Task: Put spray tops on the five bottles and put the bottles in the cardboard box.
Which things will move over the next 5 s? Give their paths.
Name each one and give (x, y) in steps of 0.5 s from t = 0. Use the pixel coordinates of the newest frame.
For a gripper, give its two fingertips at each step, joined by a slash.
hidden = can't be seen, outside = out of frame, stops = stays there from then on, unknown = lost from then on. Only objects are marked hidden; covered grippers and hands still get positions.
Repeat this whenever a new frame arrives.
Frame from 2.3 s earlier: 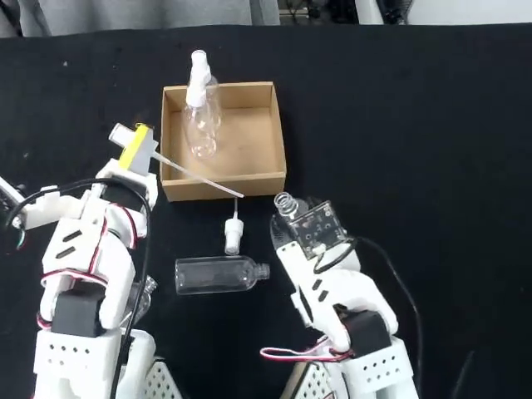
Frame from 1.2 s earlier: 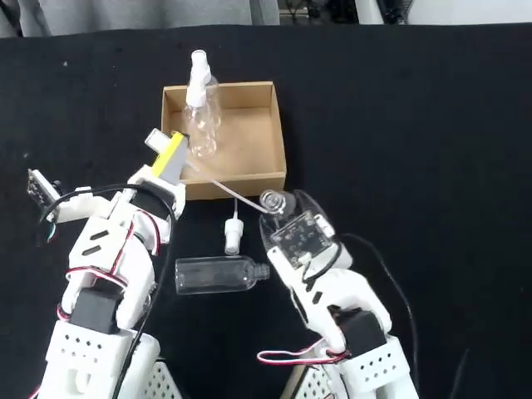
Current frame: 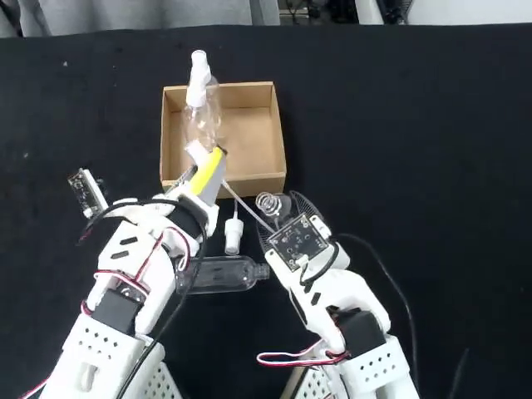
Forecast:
white spray top with tube: (223, 182) (211, 174) (200, 166) (193, 159) (190, 157) (192, 162) (211, 174) (229, 185) (242, 194) (252, 198) (262, 202)
left gripper: (222, 147)/(205, 163) (209, 140)/(193, 156) (196, 133)/(181, 148) (189, 127)/(174, 142) (185, 125)/(170, 140) (187, 131)/(173, 147) (209, 142)/(193, 157) (229, 153)/(212, 167) (243, 163)/(224, 175) (241, 158)/(217, 173) (240, 153)/(209, 170)

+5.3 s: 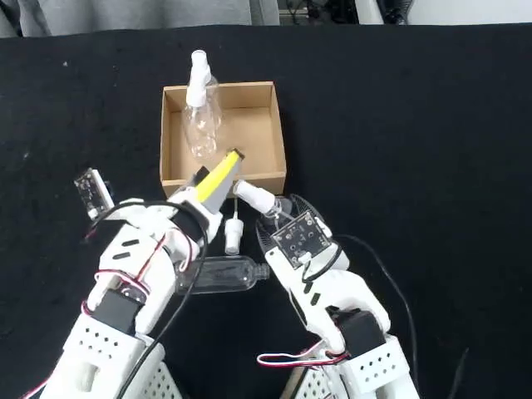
white spray top with tube: (268, 204) (269, 203) (271, 194) (263, 188) (245, 195) (249, 204) (256, 214) (257, 210) (258, 207) (257, 192) (255, 174)
clear plastic bottle: (285, 217) (287, 216) (288, 212) (280, 211) (264, 214) (265, 219) (267, 219) (268, 219) (270, 219) (268, 205) (264, 188)
left gripper: (239, 150)/(205, 168) (207, 134)/(178, 158) (188, 127)/(161, 153) (186, 126)/(160, 152) (209, 135)/(179, 155) (239, 153)/(199, 165) (247, 164)/(206, 170) (217, 155)/(178, 166) (188, 146)/(149, 162) (157, 153)/(130, 167) (126, 164)/(113, 173)
right gripper: (256, 219)/(291, 195) (256, 218)/(292, 195) (256, 207)/(293, 185) (245, 201)/(287, 175) (229, 208)/(267, 179) (229, 209)/(265, 181) (230, 214)/(266, 188) (234, 213)/(270, 188) (237, 211)/(274, 189) (235, 199)/(274, 175) (233, 183)/(272, 158)

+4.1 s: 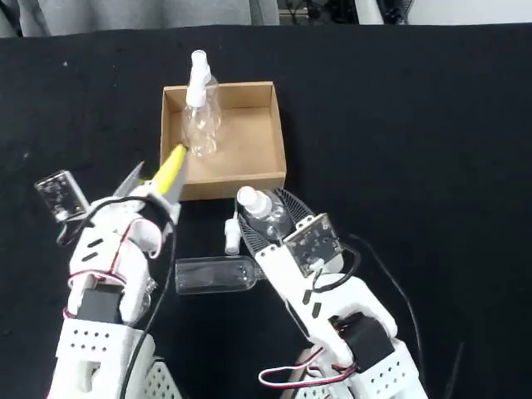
white spray top with tube: (258, 206) (257, 188) (255, 170) (244, 145) (198, 135) (185, 128) (182, 131) (179, 134) (182, 135) stops
clear plastic bottle: (270, 219) (267, 202) (264, 185) (251, 163) (207, 151) (197, 146) (192, 150) (189, 154) stops
left gripper: (182, 145)/(144, 161) (151, 156)/(127, 168) (120, 166)/(109, 175) (101, 173)/(99, 179) stops
right gripper: (238, 211)/(275, 189) (235, 195)/(274, 172) (232, 180)/(272, 155) (221, 157)/(262, 135) (180, 150)/(217, 125) (165, 138)/(200, 115) (162, 141)/(197, 121) (160, 144)/(194, 126) (164, 147)/(197, 129) (167, 150)/(200, 131) (169, 153)/(202, 134)

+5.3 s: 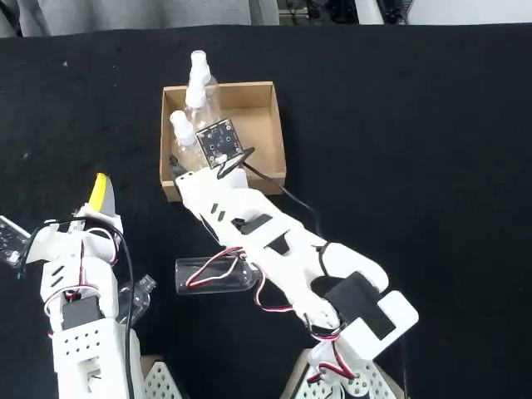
clear plastic bottle: (220, 275) (220, 275) (220, 275) (220, 275) (220, 275) (220, 275) (220, 275) (220, 275) (219, 278) (218, 282) (220, 288)
left gripper: (102, 173)/(100, 179) (102, 173)/(100, 179) (102, 173)/(100, 179) (101, 173)/(98, 179) (96, 174)/(94, 180) (80, 178)/(77, 184) (78, 179)/(76, 185) (54, 186)/(52, 192) (41, 191)/(40, 197) (31, 195)/(30, 200) (31, 195)/(30, 200)
right gripper: (170, 155)/(203, 135) (176, 164)/(208, 143) (182, 173)/(214, 152) (194, 186)/(224, 166) (217, 212)/(241, 190) (219, 259)/(235, 229) (212, 287)/(224, 248) (211, 298)/(220, 251) (211, 298)/(218, 257) (210, 299)/(216, 263) (213, 305)/(219, 268)

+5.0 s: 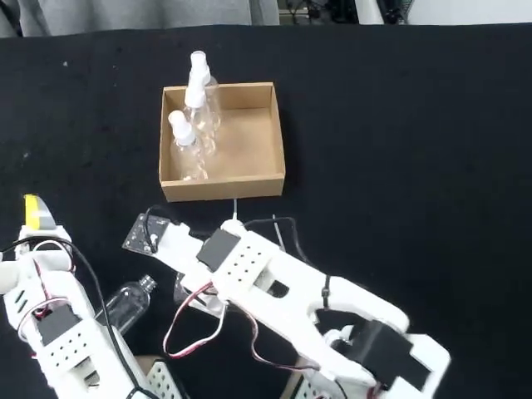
clear plastic bottle: (220, 288) (229, 293) (264, 278) (310, 256) (329, 238) (348, 220) (360, 210) (360, 211) (359, 218) (362, 223) (362, 224)
right gripper: (213, 305)/(219, 268) (221, 310)/(229, 273) (251, 293)/(266, 257) (292, 264)/(320, 239) (313, 237)/(343, 230) (335, 210)/(365, 221) (351, 193)/(378, 217) (357, 191)/(377, 223) (354, 197)/(381, 225) (355, 195)/(385, 222) (357, 194)/(390, 216)

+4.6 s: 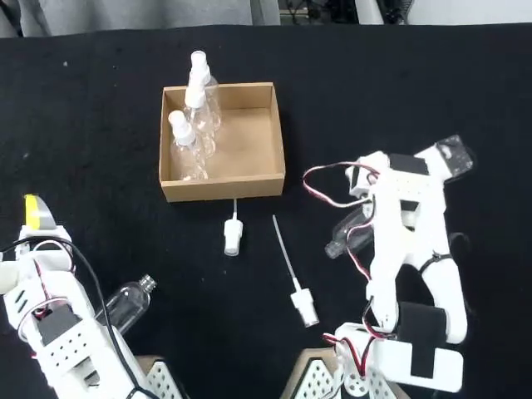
right gripper: (356, 195)/(386, 221) (357, 194)/(391, 215) (359, 193)/(397, 208) (361, 196)/(403, 199) (367, 210)/(398, 192) (372, 222)/(393, 189) (374, 230)/(386, 191) (374, 237)/(378, 196) (375, 239)/(374, 200) stops

